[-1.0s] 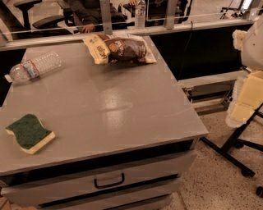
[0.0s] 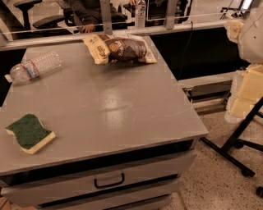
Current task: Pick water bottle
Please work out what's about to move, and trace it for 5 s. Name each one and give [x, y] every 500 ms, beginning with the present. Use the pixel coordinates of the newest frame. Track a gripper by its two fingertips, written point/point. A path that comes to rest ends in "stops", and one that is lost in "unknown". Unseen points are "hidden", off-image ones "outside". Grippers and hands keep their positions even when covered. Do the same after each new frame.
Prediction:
robot gripper: [231, 121]/[226, 24] [228, 116]/[204, 19] [220, 114]/[186, 21] [194, 103]/[161, 16] [168, 91]/[137, 11] [139, 82]/[108, 9] [111, 77]/[80, 12] [106, 76]/[75, 13] [100, 73]/[67, 12] [92, 69]/[57, 11] [84, 66]/[50, 7]

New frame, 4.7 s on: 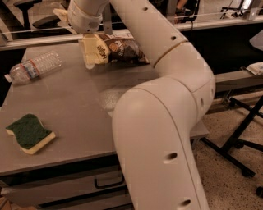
clear plastic water bottle: [35, 68] [35, 68] [35, 68] [35, 68] [35, 68] [35, 68] [35, 68] [35, 68] [31, 69] [21, 73] [2, 81]
robot gripper: [90, 68]/[54, 11] [81, 66]/[48, 5] [72, 69]/[39, 6] [64, 74]/[31, 10] [60, 74]/[26, 13] [56, 75]/[23, 17] [52, 76]/[20, 23] [46, 77]/[19, 36] [37, 76]/[18, 52] [31, 72]/[20, 61] [33, 62]/[32, 59]

